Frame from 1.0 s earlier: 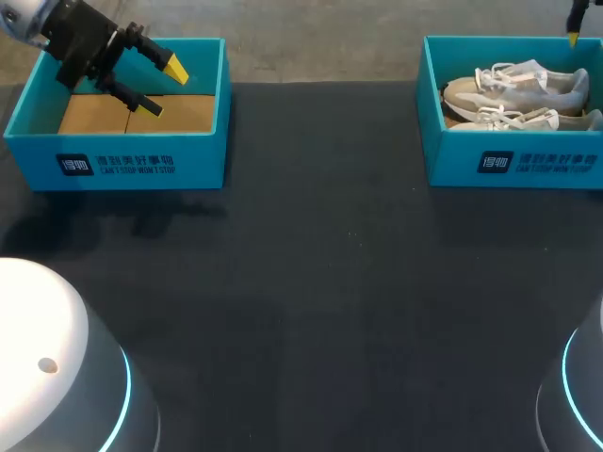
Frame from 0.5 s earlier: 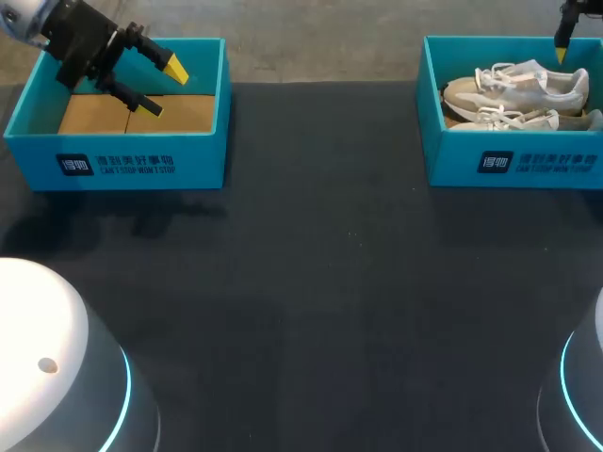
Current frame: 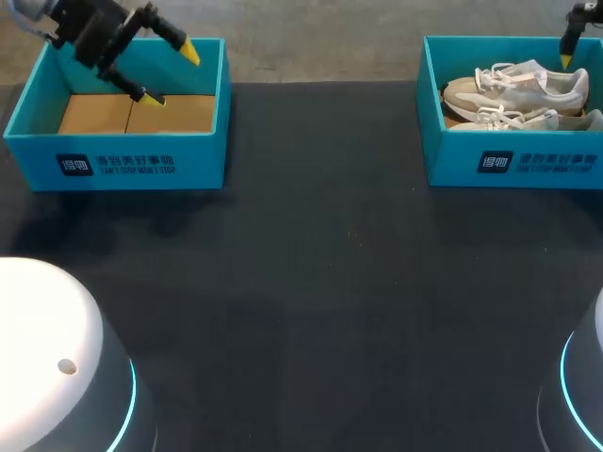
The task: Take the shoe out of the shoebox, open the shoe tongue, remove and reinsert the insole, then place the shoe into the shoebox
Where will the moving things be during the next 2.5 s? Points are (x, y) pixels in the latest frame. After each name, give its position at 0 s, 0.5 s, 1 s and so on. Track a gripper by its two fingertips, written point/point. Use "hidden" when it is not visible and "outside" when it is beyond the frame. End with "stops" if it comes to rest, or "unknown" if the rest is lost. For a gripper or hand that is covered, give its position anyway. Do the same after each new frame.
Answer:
robot's left gripper: (196, 64)/(166, 101) (194, 25)/(173, 74) (185, 22)/(181, 72) (175, 8)/(192, 51) (165, 13)/(197, 40) (145, 37)/(189, 45)
robot's right gripper: (568, 66)/outside (568, 67)/outside (568, 67)/outside (569, 78)/outside (570, 101)/outside (577, 113)/outside

